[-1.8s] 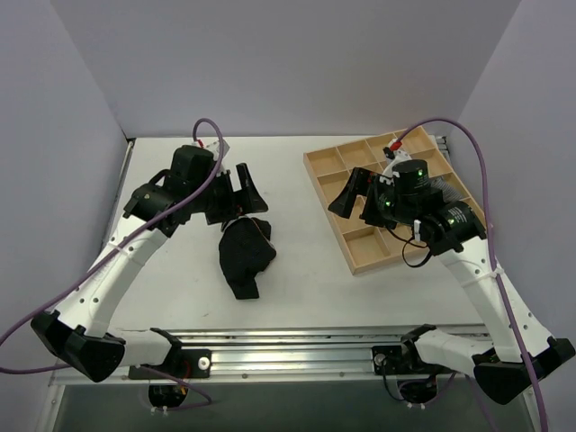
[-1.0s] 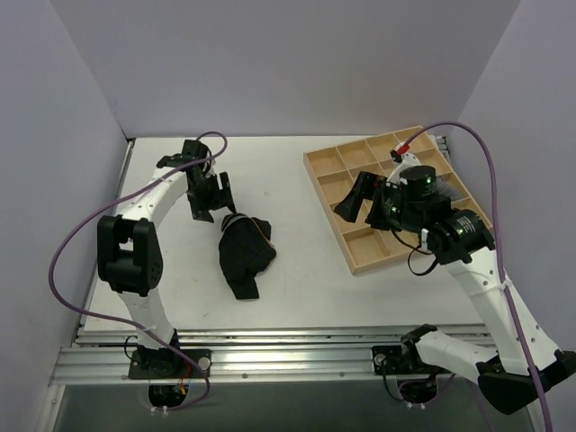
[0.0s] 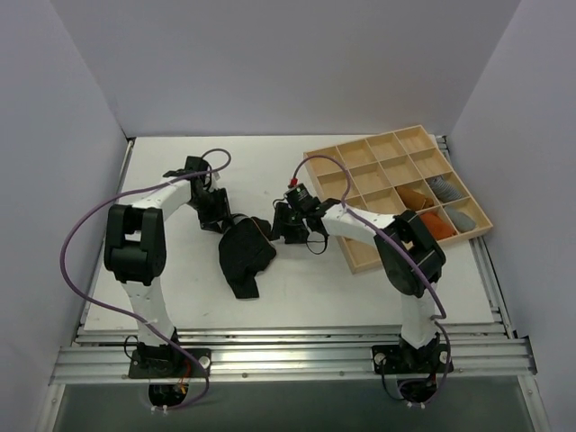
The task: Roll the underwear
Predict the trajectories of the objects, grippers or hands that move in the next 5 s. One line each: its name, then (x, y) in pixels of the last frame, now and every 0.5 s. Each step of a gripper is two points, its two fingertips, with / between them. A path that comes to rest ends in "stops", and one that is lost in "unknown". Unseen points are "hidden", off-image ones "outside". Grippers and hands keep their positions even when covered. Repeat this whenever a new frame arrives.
black striped underwear: (246, 252) (244, 253) (266, 244) (277, 239) (260, 256) (256, 253) (265, 233) (270, 235) (266, 240) (258, 239) (256, 239)
robot's left gripper: (222, 232)/(235, 227) (230, 230)/(230, 230) (230, 203)/(230, 203) (223, 217)/(223, 217) (203, 236)/(203, 236) (206, 229)/(206, 229) (221, 198)/(229, 196) (219, 215)/(231, 210) (216, 226)/(227, 221) (217, 213)/(218, 213) (209, 216)/(228, 209)
robot's right gripper: (271, 241)/(282, 242) (266, 255)/(267, 255) (296, 206)/(296, 206) (305, 223)/(305, 223) (295, 241)/(295, 241) (291, 232)/(291, 232) (298, 205)/(307, 204) (316, 232)/(327, 230) (306, 238)/(318, 236) (300, 243)/(314, 241) (308, 256)/(320, 255)

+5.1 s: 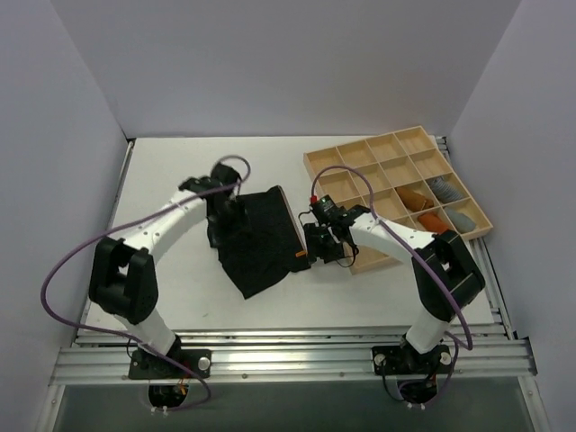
black striped underwear: (256, 239) (256, 239) (256, 239) (257, 242) (257, 244) (257, 245) (257, 246) (257, 247) (257, 247) (259, 250) (267, 263)
robot's left gripper: (231, 246)/(251, 240) (238, 286)/(256, 277) (240, 301)/(256, 292) (243, 296)/(243, 296) (238, 299)/(238, 299) (238, 301)/(238, 301) (238, 301)/(238, 301) (239, 301)/(239, 301) (239, 301)/(239, 301) (240, 302)/(240, 302) (242, 306)/(242, 306)
robot's right gripper: (311, 263)/(322, 261) (309, 263)/(319, 262) (308, 267)/(313, 266) (315, 267)/(315, 267) (314, 274)/(320, 274) (304, 277)/(311, 277) (307, 278)/(307, 278) (306, 280)/(311, 279) (301, 278)/(307, 277) (309, 280)/(309, 280) (324, 285)/(324, 285)

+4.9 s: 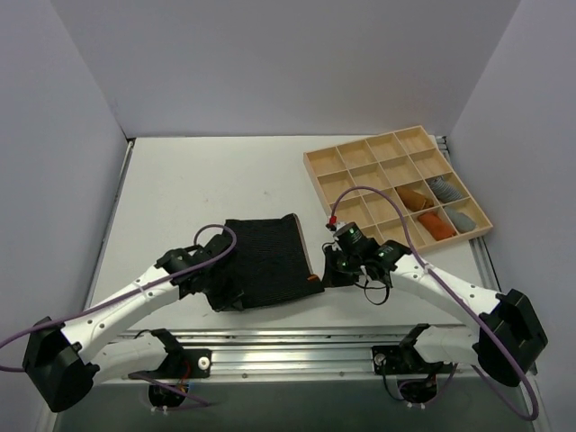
black striped underwear: (267, 265) (262, 257) (257, 249) (252, 241) (252, 241) (252, 241) (252, 238) (255, 227) (260, 224) (262, 224) (261, 232)
robot's left gripper: (243, 308)/(243, 308) (232, 256)/(232, 256) (228, 233)/(228, 233) (229, 228)/(229, 228) (230, 230)/(230, 230) (229, 227)/(229, 227) (229, 219)/(229, 219) (235, 203)/(240, 200) (230, 181)/(244, 172) (228, 226)/(241, 219) (207, 211)/(219, 202)
robot's right gripper: (323, 285)/(323, 285) (308, 242)/(308, 242) (294, 216)/(294, 216) (287, 231)/(293, 231) (284, 236)/(287, 236) (287, 239)/(287, 239) (290, 219)/(290, 219) (296, 216)/(296, 216) (303, 211)/(308, 212) (294, 193)/(299, 193) (303, 218)/(307, 217)

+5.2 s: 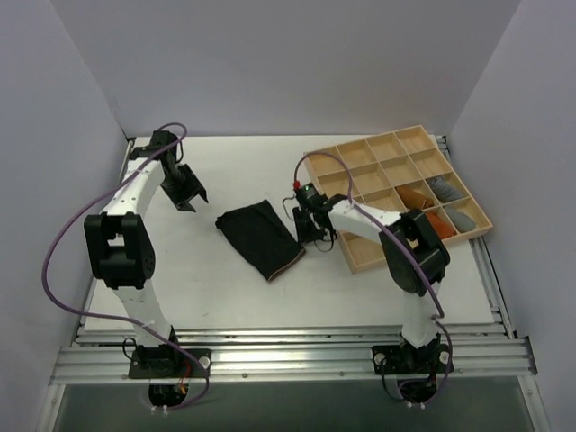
black striped underwear: (260, 239) (256, 245) (256, 247) stops
robot's left gripper: (196, 211)/(208, 202) (197, 230)/(210, 221) (203, 236)/(215, 226) (215, 225)/(226, 216) (220, 217)/(228, 209) (213, 213)/(221, 206) (220, 232)/(226, 227) (217, 219)/(222, 214) (208, 217)/(214, 212) (228, 243)/(236, 239) (227, 242)/(234, 238)
robot's right gripper: (300, 242)/(303, 242) (281, 235)/(286, 234) (256, 224)/(260, 223) (269, 217)/(272, 217) (273, 216)/(276, 216) (269, 222)/(273, 221) (276, 254)/(279, 254) (276, 256)/(279, 255) (278, 254)/(281, 253) (295, 251)/(299, 251) (282, 278)/(286, 277)

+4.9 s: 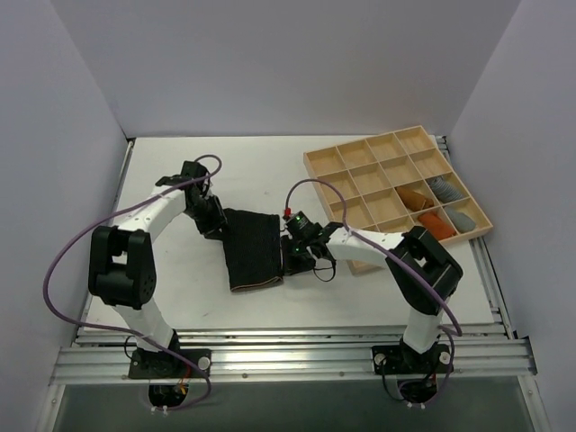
black striped underwear: (253, 249) (250, 250) (250, 251) (249, 253) (249, 253) (249, 253) (249, 253) (249, 253) (251, 253) (257, 254) (267, 258)
robot's left gripper: (226, 240)/(234, 235) (232, 270)/(237, 267) (235, 281)/(238, 279) (235, 289)/(237, 288) (230, 278)/(234, 276) (226, 278)/(230, 276) (227, 287)/(229, 286) (218, 258)/(226, 254) (223, 233)/(231, 229) (231, 228)/(243, 223) (255, 270)/(271, 271)
robot's right gripper: (284, 274)/(288, 274) (279, 271)/(282, 271) (268, 277)/(271, 277) (270, 287)/(272, 287) (271, 287)/(274, 286) (254, 252)/(258, 252) (270, 263)/(273, 263) (280, 230)/(288, 231) (274, 231)/(282, 231) (292, 240)/(292, 240) (308, 256)/(308, 256)

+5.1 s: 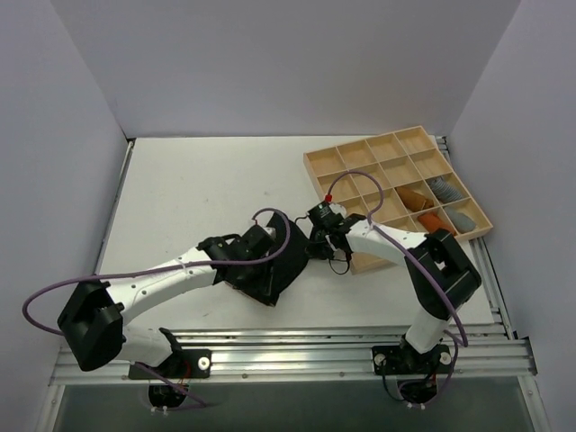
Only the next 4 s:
black striped underwear: (269, 259) (275, 260) (278, 262) (279, 263) (279, 264) (280, 265) (281, 265) (286, 267) (294, 272)
robot's left gripper: (254, 289)/(270, 291) (265, 301)/(284, 306) (263, 300)/(281, 306) (270, 310)/(274, 312) (273, 310)/(273, 310) (270, 303)/(286, 308) (272, 304)/(285, 309) (279, 307)/(279, 307) (299, 316)/(299, 316)
robot's right gripper: (308, 256)/(308, 256) (308, 258)/(308, 258) (308, 258)/(308, 258) (308, 258)/(308, 258) (304, 256)/(313, 260) (307, 259)/(315, 262) (306, 258)/(313, 261) (315, 262)/(315, 262) (336, 263)/(336, 263)

